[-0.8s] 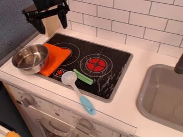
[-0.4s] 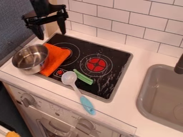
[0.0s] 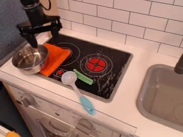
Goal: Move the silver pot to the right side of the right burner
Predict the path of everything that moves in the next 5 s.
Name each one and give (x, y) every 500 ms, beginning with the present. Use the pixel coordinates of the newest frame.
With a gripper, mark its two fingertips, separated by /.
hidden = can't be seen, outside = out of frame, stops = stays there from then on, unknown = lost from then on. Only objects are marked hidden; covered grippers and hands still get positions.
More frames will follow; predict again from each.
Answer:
silver pot: (30, 59) (30, 59) (27, 61) (28, 61) (43, 52) (58, 42) (76, 46) (96, 53) (108, 57) (109, 60) (109, 61)
black robot gripper: (35, 47)/(57, 42) (33, 58)/(52, 56) (40, 60)/(47, 60) (43, 58)/(47, 58) (57, 48)/(62, 48) (71, 39)/(76, 38) (90, 44)/(95, 44) (110, 52)/(115, 53) (121, 58)/(127, 59) (113, 58)/(132, 60) (109, 47)/(132, 47)

